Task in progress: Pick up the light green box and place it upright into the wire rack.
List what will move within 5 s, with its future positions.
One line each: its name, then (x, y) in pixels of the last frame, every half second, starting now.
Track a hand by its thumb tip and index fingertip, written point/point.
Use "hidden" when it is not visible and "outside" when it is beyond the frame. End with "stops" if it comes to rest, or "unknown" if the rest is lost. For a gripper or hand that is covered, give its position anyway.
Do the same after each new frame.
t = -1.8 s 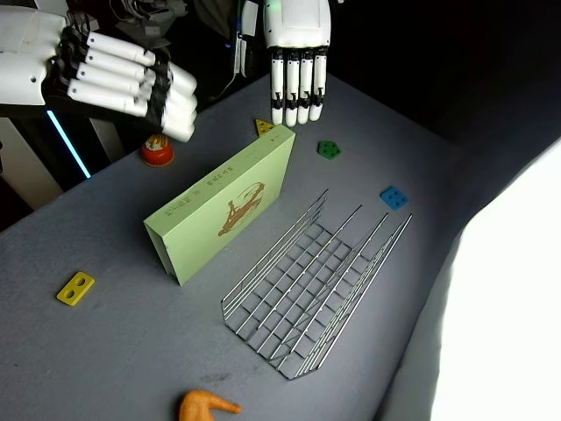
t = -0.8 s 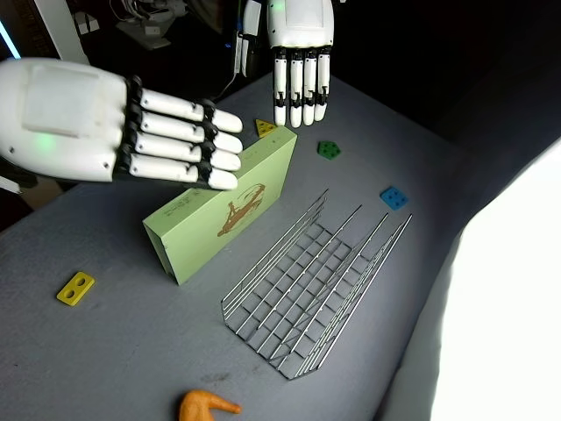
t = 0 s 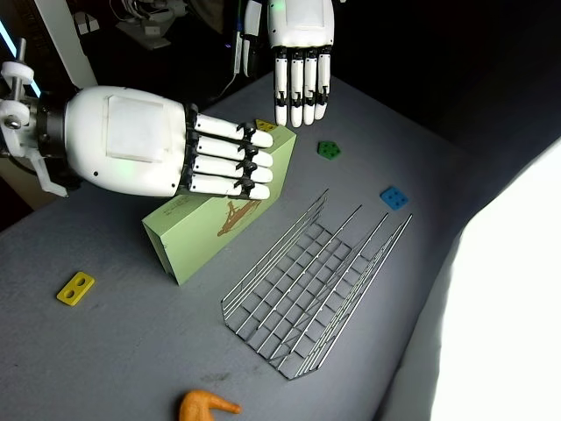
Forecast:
light green box: (222, 201) (222, 201) (222, 201) (222, 201) (222, 201) (222, 201) (222, 201) (222, 201) (215, 200) (209, 198) (216, 175)
left white robot hand: (200, 141) (215, 147) (213, 160) (213, 164) (211, 157) (209, 151) (209, 167) (209, 168) (210, 167) (211, 167) (220, 143)
right white robot hand: (246, 77)/(281, 125) (248, 75)/(284, 125) (281, 70)/(325, 116) (288, 69)/(333, 112) stops

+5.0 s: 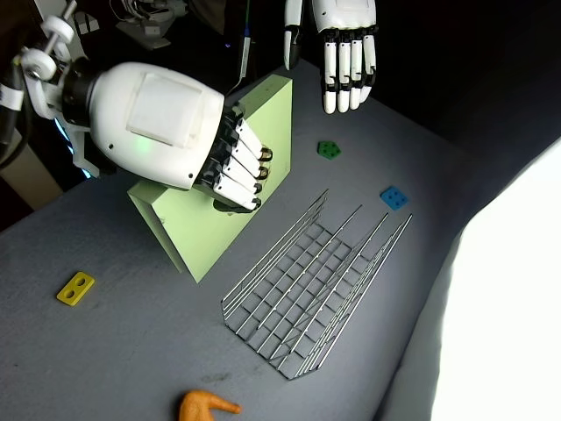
light green box: (216, 175) (235, 164) (253, 183) (271, 196) (283, 199) (293, 195) (287, 197) (289, 212) (286, 213) (284, 215) (281, 215)
left white robot hand: (220, 143) (243, 125) (265, 143) (286, 162) (300, 170) (308, 168) (301, 173) (303, 190) (299, 192) (296, 194) (293, 193)

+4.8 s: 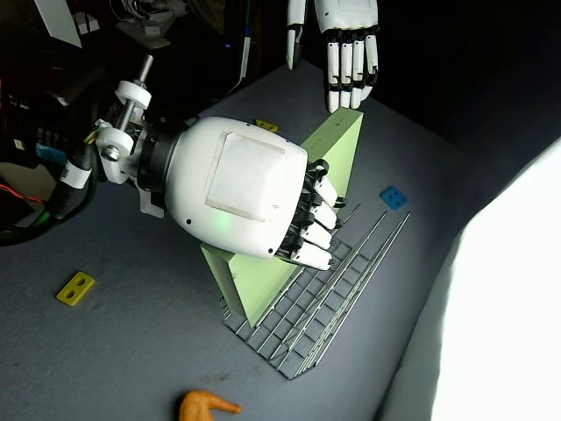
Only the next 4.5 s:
light green box: (282, 216) (280, 213) (282, 223) (283, 234) (287, 245) (295, 253) (302, 258) (308, 262) stops
metal wire rack: (309, 289) (309, 289) (309, 290) (309, 290) (311, 291) (319, 296) (325, 300) (330, 302) stops
left white robot hand: (294, 195) (292, 190) (295, 204) (294, 218) (294, 227) (294, 228) (295, 225) (296, 220) (270, 178) (218, 173)
right white robot hand: (291, 69)/(333, 113) (290, 69)/(333, 113) (291, 69)/(333, 113) (290, 69)/(333, 113) (290, 69)/(333, 113) (289, 69)/(333, 113) (289, 69)/(333, 113) (289, 69)/(333, 113) (291, 69)/(334, 112) (294, 70)/(326, 91)

